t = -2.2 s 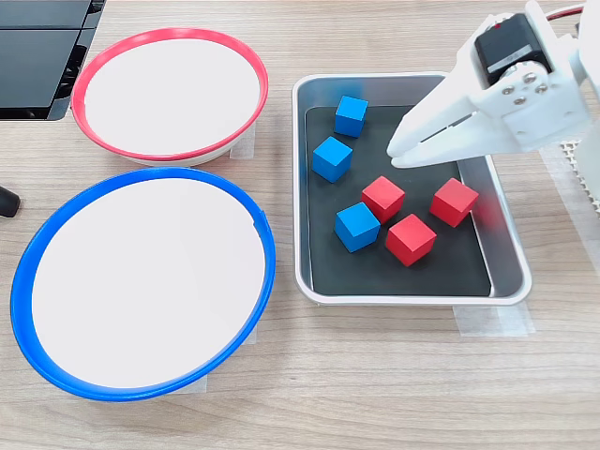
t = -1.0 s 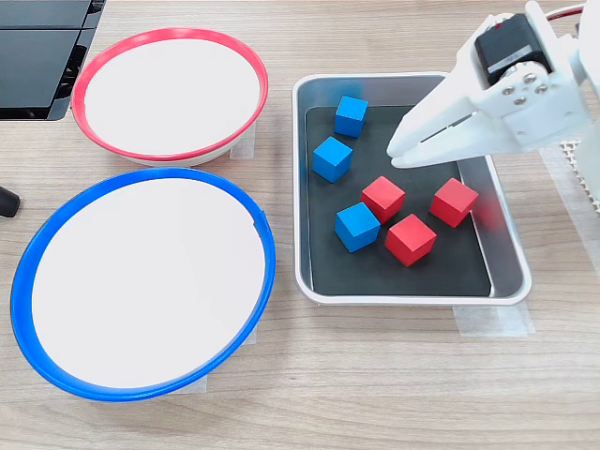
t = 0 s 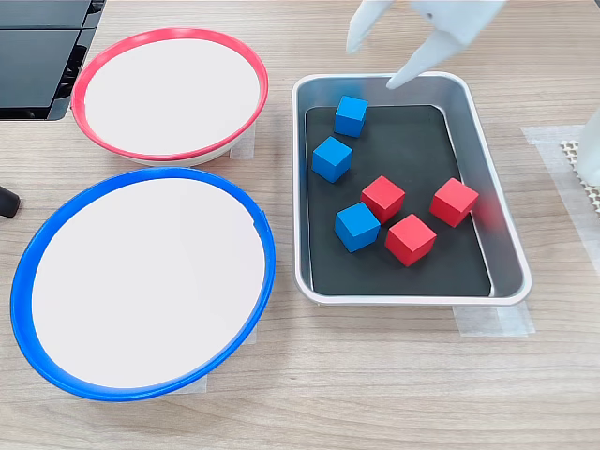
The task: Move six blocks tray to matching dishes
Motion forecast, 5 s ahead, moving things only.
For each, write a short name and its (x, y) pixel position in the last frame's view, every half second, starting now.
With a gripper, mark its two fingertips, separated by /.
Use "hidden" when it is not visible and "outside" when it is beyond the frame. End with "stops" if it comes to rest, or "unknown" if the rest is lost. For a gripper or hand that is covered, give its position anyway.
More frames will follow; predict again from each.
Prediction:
blue cube: (351, 116) (362, 117) (380, 119) (202, 246) (113, 311) (142, 294) (142, 294) (142, 294) (143, 298) (144, 304) (144, 306)
blue cube: (332, 159) (332, 159) (332, 159) (332, 159) (332, 159) (332, 159) (335, 157) (403, 178) (309, 217) (171, 260) (116, 277)
red cube: (382, 199) (382, 199) (382, 199) (382, 199) (382, 199) (382, 199) (382, 199) (397, 209) stops
gripper: (381, 87)/(352, 61) (371, 130)/(334, 117) (388, 130)/(372, 129) (183, 221)/(160, 215) (279, 210)/(275, 210) (371, 124)/(343, 138) (351, 155)/(330, 174) (403, 164)/(396, 176) (285, 205)/(267, 205) (207, 231)/(136, 203) (368, 202)/(364, 201)

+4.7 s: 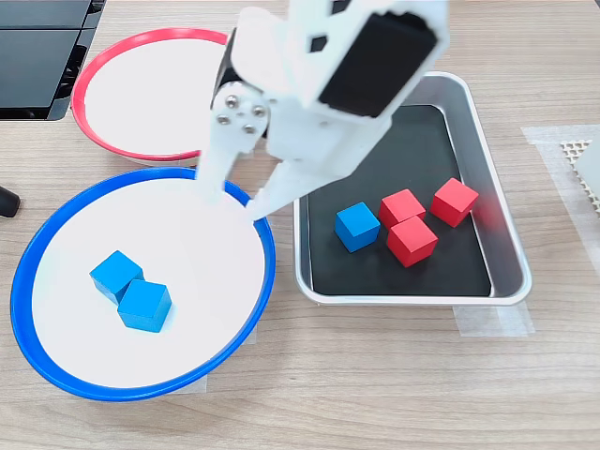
blue cube: (357, 227) (357, 227) (357, 227) (343, 212) (307, 201) (217, 241) (164, 265) stops
red cube: (412, 241) (412, 241) (412, 241) (414, 243) (416, 247) (416, 247) (416, 247) (417, 245) (403, 212) (306, 103) (189, 121)
gripper: (235, 221)/(214, 213) (393, 196)/(364, 196) (372, 214)/(338, 221) (364, 219)/(348, 224) (287, 177)/(268, 174) (211, 222)/(180, 217) (447, 182)/(435, 188) (435, 225)/(410, 253) (428, 234)/(420, 245) (276, 53)/(260, 49) (202, 75)/(168, 64)

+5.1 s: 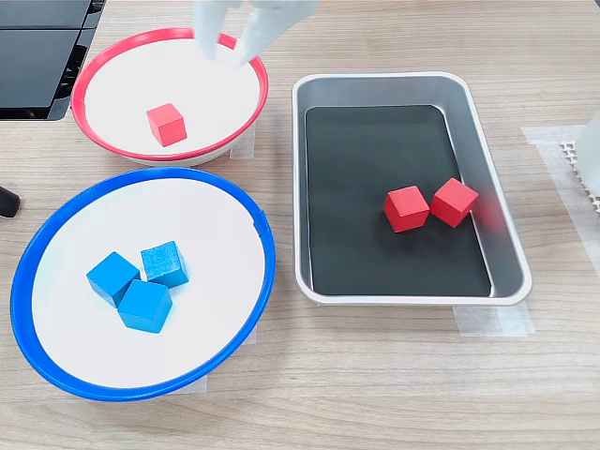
red cube: (166, 125) (166, 125) (166, 125) (166, 125) (166, 125) (160, 125) (150, 126) stops
red cube: (406, 209) (406, 209) (406, 209) (408, 208) (329, 132) (197, 62) (181, 127) stops
red cube: (454, 202) (454, 202) (454, 202) (460, 210) (463, 215) (463, 215) (463, 215) (463, 215) (463, 215) (420, 196) (332, 144)
gripper: (225, 71)/(217, 69) (415, 149)/(387, 160) (401, 191)/(360, 204) (417, 213)/(387, 227) (323, 163)/(308, 165) (227, 70)/(201, 62) (369, 101)/(369, 101) (475, 162)/(475, 194) (462, 194)/(465, 229) (461, 198)/(464, 210) (225, 64)/(217, 71)

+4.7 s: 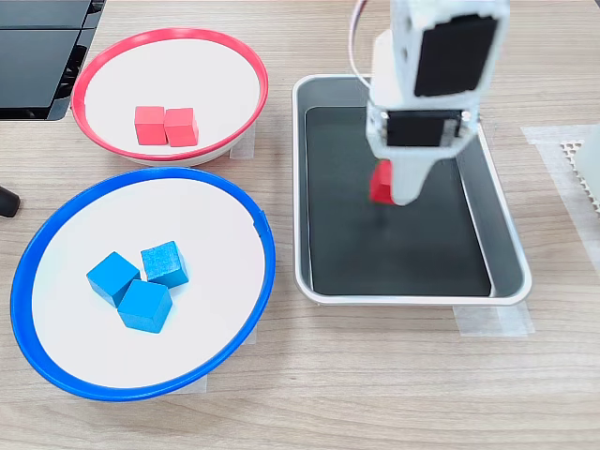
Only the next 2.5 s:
red cube: (391, 183) (293, 118) (228, 85) (214, 99) (202, 111) (202, 111)
gripper: (401, 181)/(401, 193) (207, 61)/(199, 67) (240, 86)/(232, 98) (200, 31)/(200, 31) (385, 131)/(385, 131) (399, 154)/(398, 153)

